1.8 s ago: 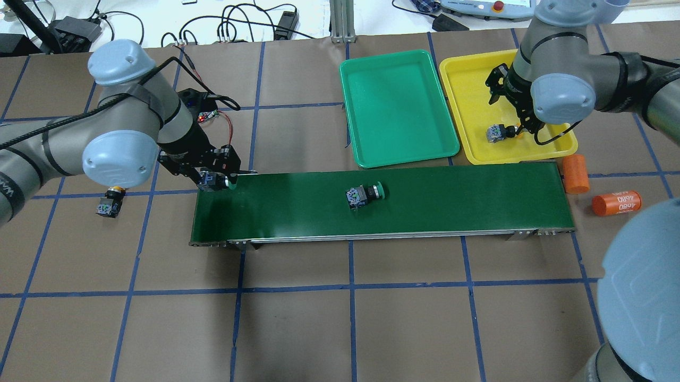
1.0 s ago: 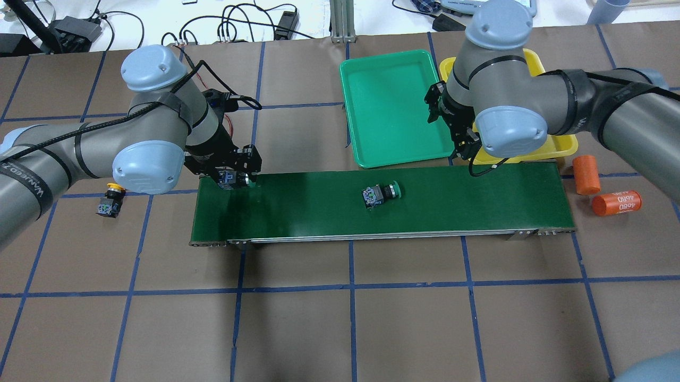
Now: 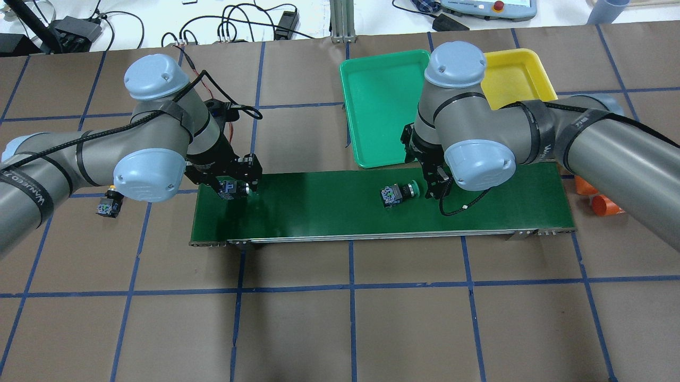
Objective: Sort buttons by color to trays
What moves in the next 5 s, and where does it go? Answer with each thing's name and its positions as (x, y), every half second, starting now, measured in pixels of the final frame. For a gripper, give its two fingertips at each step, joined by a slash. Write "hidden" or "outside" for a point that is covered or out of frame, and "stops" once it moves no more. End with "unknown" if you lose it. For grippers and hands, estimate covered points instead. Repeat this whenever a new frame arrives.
green push button: (399, 193) (408, 186) (416, 179) (425, 155) (430, 132) (428, 131) (424, 127) stops
green push button: (236, 188) (239, 190) (242, 193) (247, 194) (255, 194) (265, 194) (274, 194) (282, 194) (290, 194) (299, 193) (307, 193)
robot's left gripper: (222, 189)/(254, 188) (223, 194)/(255, 191) (218, 193)/(256, 188) (202, 168)/(244, 162) (191, 151)/(235, 145) (189, 151)/(233, 144) (161, 149)/(206, 141) (74, 156)/(116, 142) (72, 164)/(112, 153) (87, 172)/(123, 169) (85, 195)/(119, 194)
robot's right gripper: (412, 161)/(430, 194) (413, 169)/(431, 200) (421, 181)/(428, 192) (433, 144)/(440, 155) (437, 118)/(444, 129) (434, 109)/(448, 132) (441, 101)/(460, 132) (464, 112)/(490, 146) (472, 128)/(501, 164) (474, 117)/(502, 156) (475, 120)/(504, 160)

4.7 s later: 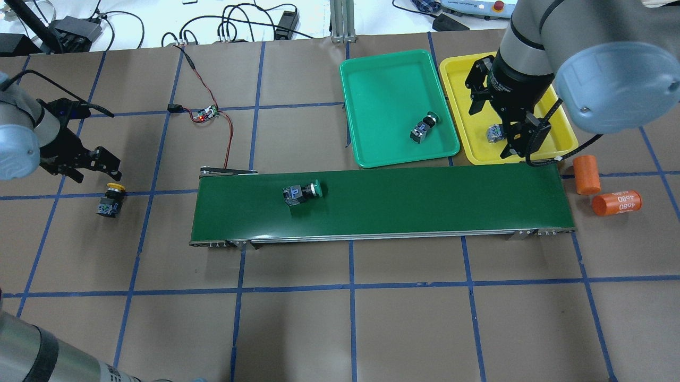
green push button: (302, 193) (310, 192) (318, 192) (326, 192) (336, 192) (346, 191) (353, 191) (364, 190) (371, 190) (381, 189) (393, 189)
yellow push button: (110, 201) (110, 201) (110, 201) (110, 201) (123, 194) (137, 188) (161, 188) (213, 199) (220, 202) (224, 199) (232, 198)
robot's left gripper: (84, 180)/(119, 178) (88, 201)/(122, 200) (96, 210)/(128, 210) (96, 209)/(128, 210) (104, 206)/(119, 206) (113, 196)/(129, 194) (174, 195)/(191, 193) (210, 208)/(227, 206) (216, 212)/(233, 210) (220, 208)/(236, 205) (217, 203)/(244, 200)
robot's right gripper: (476, 115)/(505, 154) (474, 124)/(502, 163) (475, 129)/(503, 167) (475, 131)/(503, 170) (475, 133)/(503, 171) (475, 133)/(503, 171) (474, 134)/(502, 172) (472, 136)/(499, 173) (468, 131)/(495, 167) (458, 138)/(484, 175) (455, 144)/(480, 181)

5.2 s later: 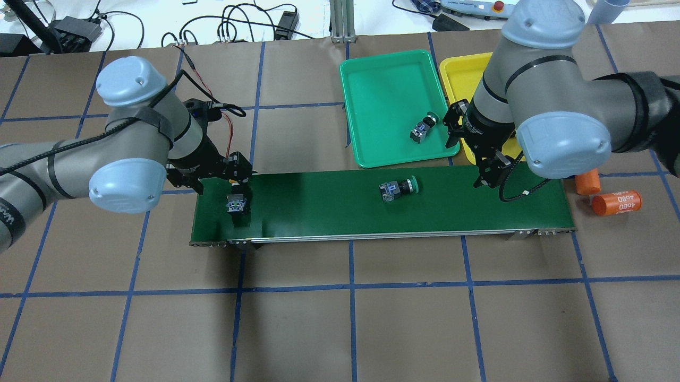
green push button: (398, 189) (407, 189) (414, 188) (421, 188) (428, 188) (434, 185) (423, 122) (412, 117) stops
yellow push button: (237, 197) (245, 197) (252, 196) (261, 196) (270, 196) (279, 195) (291, 194) (300, 194) (305, 194) (317, 193) (327, 193)
robot's left gripper: (205, 191)/(244, 186) (171, 159)/(220, 154) (143, 145)/(199, 140) (136, 145)/(194, 140) (135, 142)/(194, 137) (133, 142)/(191, 137) (128, 141)/(187, 136) (128, 131)/(186, 126) (130, 128)/(188, 122) stops
robot's right gripper: (452, 147)/(478, 183) (444, 157)/(469, 191) (428, 169)/(453, 199) (423, 171)/(447, 201) (426, 177)/(444, 199) (430, 172)/(438, 183) (421, 116)/(429, 127) (412, 99)/(421, 114) (409, 87)/(439, 112) (422, 99)/(470, 106) (429, 120)/(477, 115)

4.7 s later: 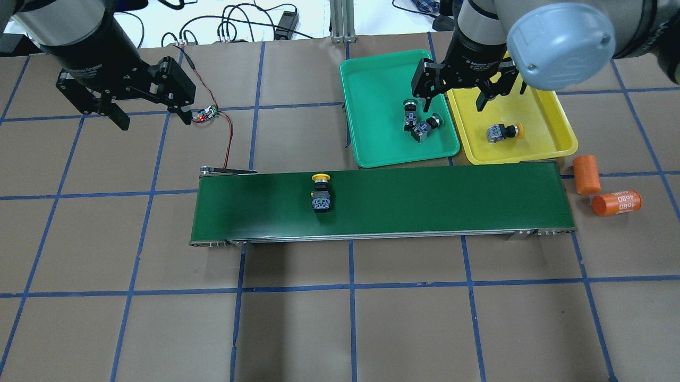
yellow push button: (321, 193) (330, 193) (337, 192) (346, 192) (355, 192) (364, 192) (372, 191) (380, 191) (386, 191) (398, 185) (427, 155)
robot's right gripper: (427, 108)/(476, 108) (430, 121)/(478, 116) (433, 120)/(480, 113) (433, 123)/(480, 115) (413, 132)/(458, 127) (409, 148)/(452, 145) (381, 170)/(422, 168) (372, 181)/(412, 179) (375, 191)/(414, 189) (391, 189)/(409, 189) (419, 150)/(437, 151)

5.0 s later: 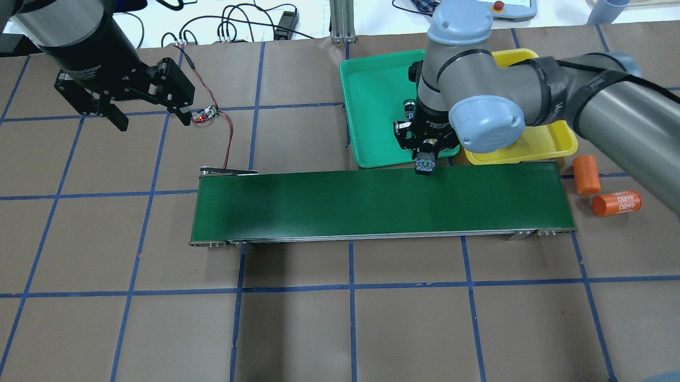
yellow push button: (425, 156) (444, 139) (463, 121) (477, 110) (474, 116) (472, 123) stops
robot's left gripper: (130, 126)/(187, 121) (129, 125)/(187, 119) (130, 124)/(187, 118) (132, 124)/(189, 118) (131, 118)/(188, 112) (125, 120)/(183, 116) (125, 120)/(183, 115) (126, 122)/(183, 117) (125, 127)/(183, 122) (120, 133)/(179, 129) (122, 142)/(181, 138)
robot's right gripper: (415, 156)/(433, 156) (456, 102)/(474, 103) (469, 98)/(485, 97) (472, 110)/(488, 107) (476, 116)/(500, 111) (478, 111)/(516, 103) (505, 123)/(553, 115) (517, 139)/(573, 130) (491, 161)/(546, 153) stops

